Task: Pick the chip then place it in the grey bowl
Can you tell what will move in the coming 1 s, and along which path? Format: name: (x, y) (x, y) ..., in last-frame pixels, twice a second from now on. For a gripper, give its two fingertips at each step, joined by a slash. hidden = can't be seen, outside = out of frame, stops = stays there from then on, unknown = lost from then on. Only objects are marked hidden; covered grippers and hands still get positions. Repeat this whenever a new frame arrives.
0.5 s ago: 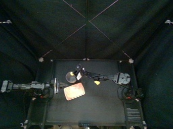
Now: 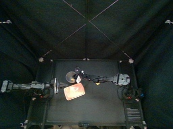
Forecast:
right gripper: (72, 78)/(72, 76) (79, 81)/(79, 80) (87, 86)/(87, 86)

